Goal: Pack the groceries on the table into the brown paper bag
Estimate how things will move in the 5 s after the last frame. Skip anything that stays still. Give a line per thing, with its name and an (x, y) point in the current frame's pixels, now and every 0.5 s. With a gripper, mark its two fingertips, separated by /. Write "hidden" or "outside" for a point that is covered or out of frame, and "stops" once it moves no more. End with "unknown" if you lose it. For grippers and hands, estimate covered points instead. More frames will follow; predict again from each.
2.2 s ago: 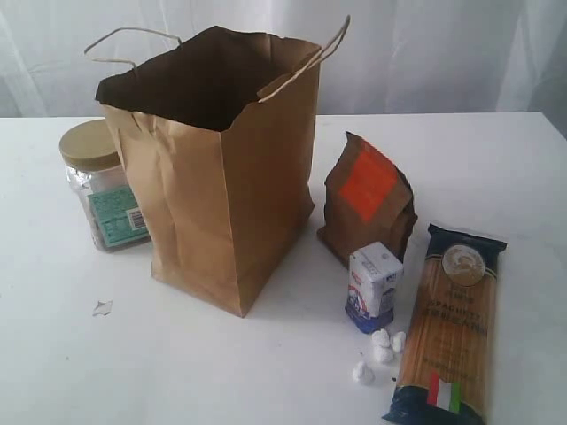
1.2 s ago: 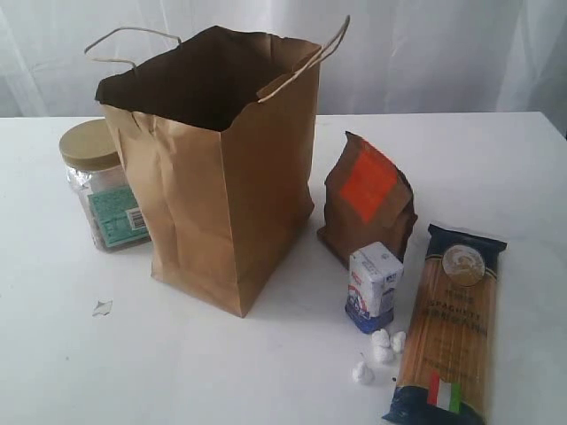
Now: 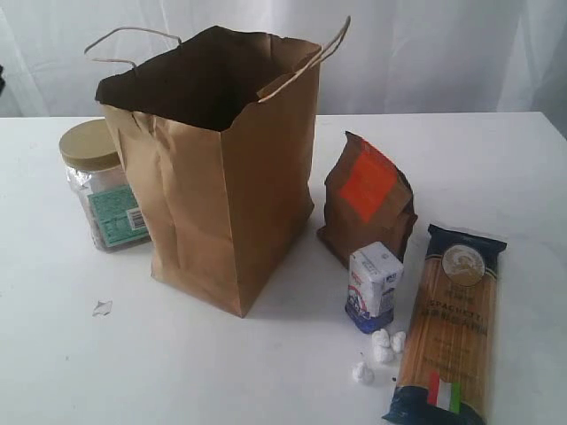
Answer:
clear jar with gold lid: (109, 186) (109, 186) (109, 186) (109, 186) (109, 186) (109, 186) (109, 186) (109, 186) (111, 185) (113, 189) (57, 189)
left gripper: (4, 85)/(2, 68) (40, 87)/(34, 61) (49, 72)/(31, 40) (70, 108)/(47, 65) (91, 127)/(71, 84) (109, 141)/(94, 100) (120, 151)/(107, 109) (121, 153)/(107, 110) (124, 161)/(113, 118) (127, 167)/(117, 123) (69, 163)/(55, 113)

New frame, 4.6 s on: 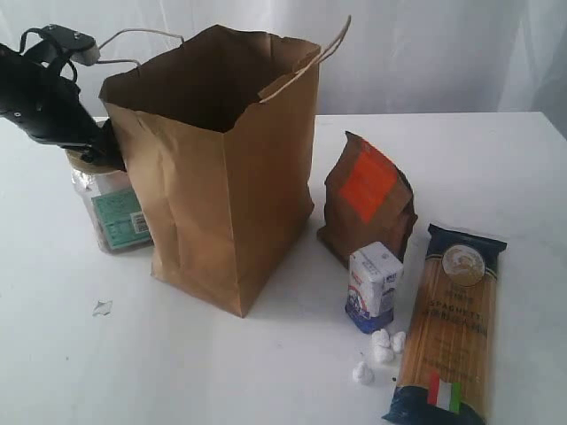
clear jar with gold lid: (113, 189) (43, 189) (23, 105) (22, 39) (94, 47) (167, 55) (213, 67) (218, 81) (219, 78) (219, 79) (214, 96)
left gripper: (128, 168)/(117, 124) (55, 162)/(39, 110) outside outside outside outside (238, 28)/(232, 7) (244, 47)/(231, 17) (246, 43)/(232, 14) (242, 28)/(233, 7) outside

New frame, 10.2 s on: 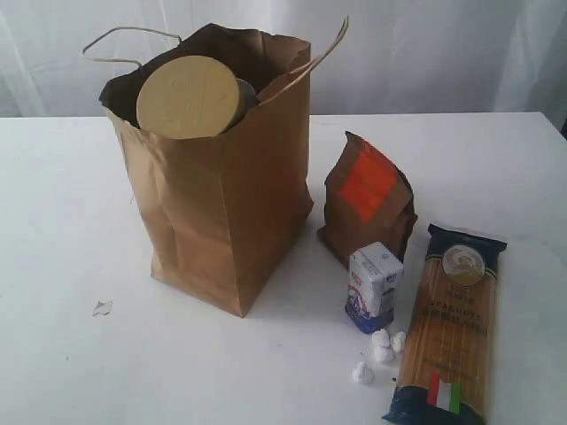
small white lump: (362, 373) (362, 373) (362, 373) (362, 373) (362, 373) (362, 373) hidden hidden hidden hidden (289, 86)
right gripper: outside outside outside outside outside (395, 413)/(388, 370) (346, 423)/(359, 370) (333, 416)/(346, 364) (320, 405)/(332, 367) (304, 347)/(315, 322) (282, 202)/(292, 174)

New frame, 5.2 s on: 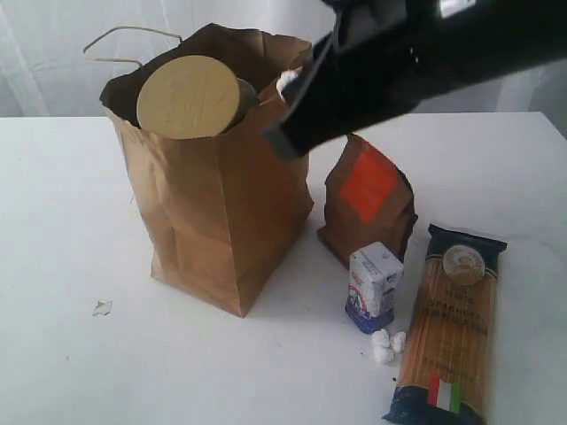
right gripper: (273, 144)/(283, 115) (195, 19)/(206, 7) outside outside (431, 223)/(432, 184) (388, 304)/(396, 261) (346, 386)/(361, 337) (342, 384)/(358, 337) (341, 385)/(356, 348) (338, 393)/(352, 366) (314, 384)/(327, 356)

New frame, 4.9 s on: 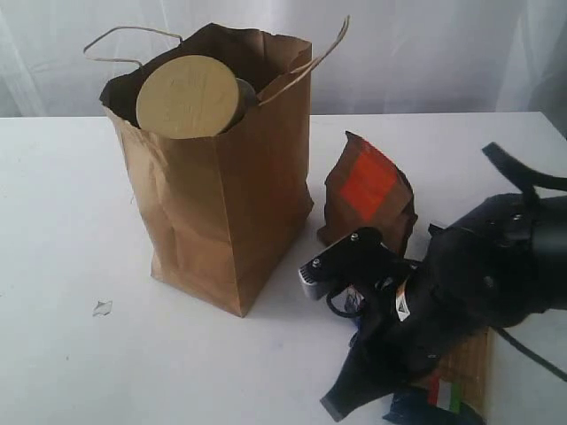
small white lump: hidden (377, 338) (377, 338) (377, 338) (377, 338) (377, 338) (377, 338) (377, 338) hidden hidden (396, 313)
right gripper: (329, 410)/(342, 382) (276, 286)/(290, 257) (248, 85)/(260, 64) (223, 31)/(235, 15) (343, 77)/(332, 35) (552, 188)/(506, 110) (483, 377)/(474, 315) (370, 380)/(383, 343) (366, 381)/(379, 349) (368, 376)/(382, 347) (382, 361)/(394, 335)

